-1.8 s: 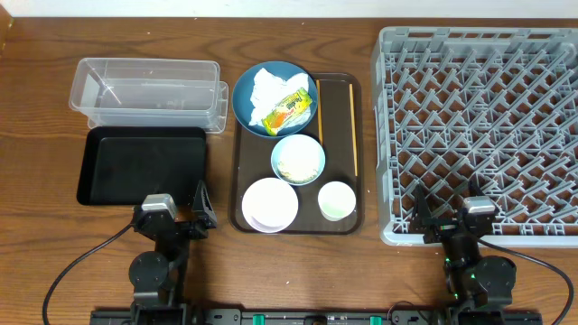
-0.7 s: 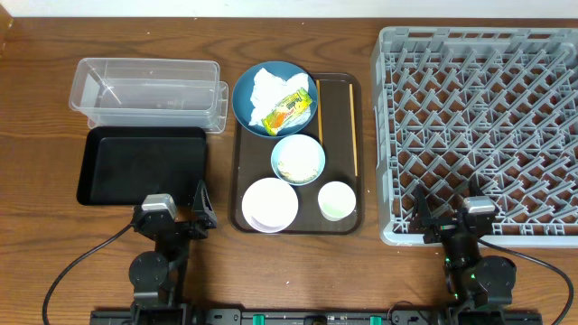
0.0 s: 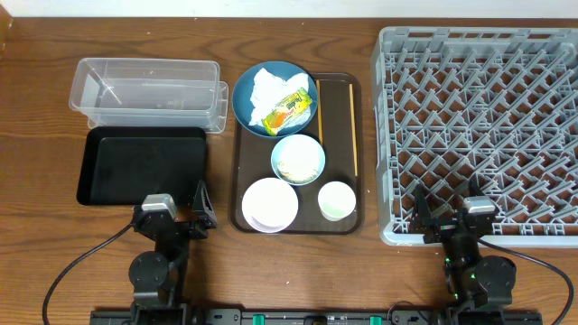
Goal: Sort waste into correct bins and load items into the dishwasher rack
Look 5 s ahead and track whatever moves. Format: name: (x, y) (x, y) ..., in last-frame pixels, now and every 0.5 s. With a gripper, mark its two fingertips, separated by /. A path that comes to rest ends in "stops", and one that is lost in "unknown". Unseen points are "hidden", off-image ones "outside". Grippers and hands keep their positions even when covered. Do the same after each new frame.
yellow snack wrapper: (286, 111) (286, 111) (286, 111) (286, 111) (286, 111) (286, 111) (286, 111) (286, 111) (285, 110) (281, 93) (209, 82)
crumpled white napkin: (278, 98) (278, 98) (278, 98) (278, 98) (278, 98) (278, 98) (278, 98) (278, 98) (278, 98) (274, 85) (198, 82)
robot's left gripper: (158, 189)/(198, 183) (158, 189)/(198, 183) (160, 188)/(200, 183) (165, 170)/(207, 170) (182, 103)/(227, 111) (237, 72)/(273, 85) (265, 84)/(295, 99) (264, 90)/(292, 106) (275, 99)/(280, 102) (271, 76)/(271, 76) (176, 59)/(177, 59)
robot's right gripper: (418, 186)/(467, 182) (418, 186)/(467, 182) (424, 183)/(475, 181) (431, 179)/(485, 175) (436, 150)/(495, 141) (421, 119)/(474, 109) (410, 128)/(458, 120) stops

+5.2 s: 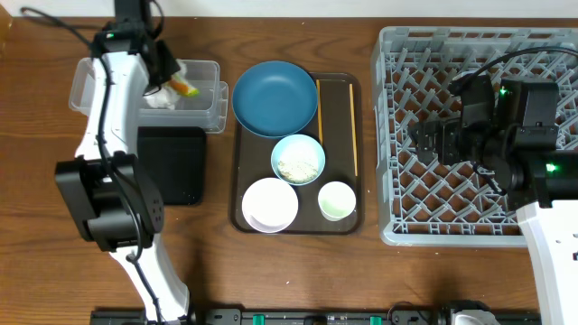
yellow snack wrapper: (174, 84) (184, 92) (184, 92) (184, 92) (184, 92) (184, 92) (184, 92) (184, 92) (184, 92) (184, 92) hidden
crumpled white napkin: (163, 87) (157, 103) stops
pale green cup: (337, 200) (337, 200) (337, 200) (337, 200) (337, 200) (337, 200) (338, 197) (327, 161) (313, 119) (316, 116) (322, 120)
robot's left gripper: (152, 79)/(154, 78) (140, 86)/(163, 68) (201, 81)/(229, 74) (257, 145)/(285, 148) (307, 181)/(334, 190) (311, 190)/(328, 194) (318, 196)/(319, 196) (305, 161)/(306, 161) (295, 129)/(295, 128) (299, 127)/(300, 127) (305, 131)/(305, 130)
robot's right gripper: (409, 129)/(457, 120) (410, 129)/(457, 120) (410, 128)/(457, 119) (410, 128)/(457, 119) (409, 129)/(457, 120) (409, 131)/(456, 122) (408, 131)/(455, 122) (376, 128)/(407, 116) (350, 134)/(353, 111) (337, 139)/(333, 108) (330, 132)/(327, 112)

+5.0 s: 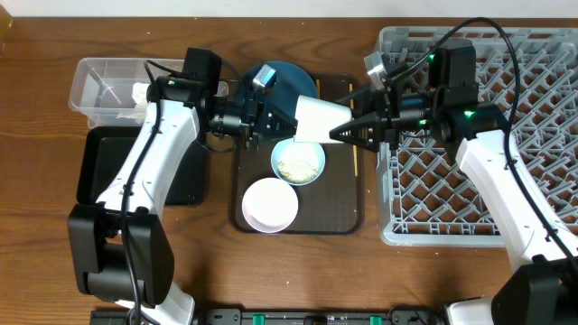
pale green cup: (322, 120) (374, 118) (432, 139) (434, 171) (422, 180) (414, 183) (408, 184) stops
robot's left gripper: (305, 131)/(305, 130) (301, 136)/(305, 130) (269, 143)/(278, 141) (247, 144)/(258, 142) (245, 145)/(256, 143) (244, 145)/(257, 143) (255, 141)/(274, 143) (309, 154)/(327, 169) (312, 162)/(329, 176) (318, 169)/(324, 174) (319, 171)/(320, 172)
robot's right gripper: (330, 132)/(327, 112) (353, 108)/(361, 101) (435, 134)/(461, 139) (430, 167)/(457, 172) (410, 171)/(435, 175) (403, 167)/(437, 171) (389, 124)/(426, 125) (410, 117)/(450, 123) (416, 118)/(455, 124) stops

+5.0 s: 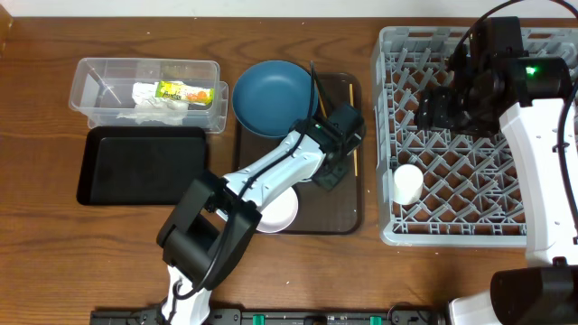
light blue bowl: (299, 157) (277, 148) (195, 147) (171, 148) (161, 140) (159, 137) (153, 140) (153, 141) (198, 132) (284, 146) hidden
rice leftovers: hidden hidden (191, 157) (161, 164) (155, 169) stops
robot's left gripper: (319, 171)/(320, 172) (297, 155)/(298, 155) (204, 145)/(205, 145) (168, 135)/(168, 135) (148, 126)/(148, 125) (147, 124)/(147, 124) (142, 124)/(141, 123) (135, 127)/(134, 126) (181, 121)/(181, 120) (312, 152)/(313, 152) (325, 171)/(326, 172)

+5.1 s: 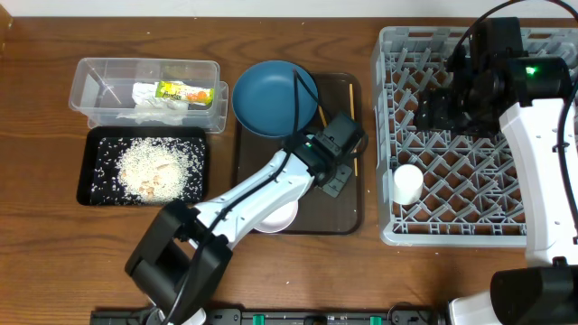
light blue bowl: hidden (312, 168) (312, 168) (312, 168) (311, 166) (357, 121) (484, 51) (503, 39) (475, 50) (454, 73) (448, 78)
robot's left gripper: (325, 172)/(326, 173) (311, 166)/(317, 168) (234, 118)/(256, 118) (209, 121)/(235, 118) (203, 123)/(228, 119) (195, 125)/(236, 118) stops
robot's right gripper: (415, 121)/(456, 125) (409, 114)/(448, 118) (341, 132)/(373, 130) (323, 159)/(339, 157) (334, 164)/(334, 164) (394, 108)/(394, 108) (535, 56)/(535, 56) (517, 38)/(517, 38) (478, 49)/(478, 49) (442, 56)/(479, 45) (400, 60)/(443, 48)

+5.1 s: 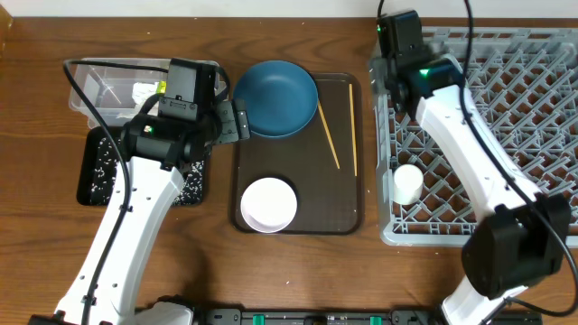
pale pink bowl: (269, 205) (269, 205) (269, 205) (301, 166) (395, 112) (472, 99) (469, 107) (463, 111) (450, 123) (433, 143) (432, 152)
robot's right gripper: (378, 72)/(417, 62) (289, 161)/(315, 158) (285, 190)/(300, 188) (303, 184)/(303, 184) (456, 107)/(456, 107) (488, 103)/(488, 103) (482, 106)/(482, 106) (476, 110)/(476, 110) (440, 119)/(465, 114) (416, 110)/(448, 108) (326, 82)/(358, 81)

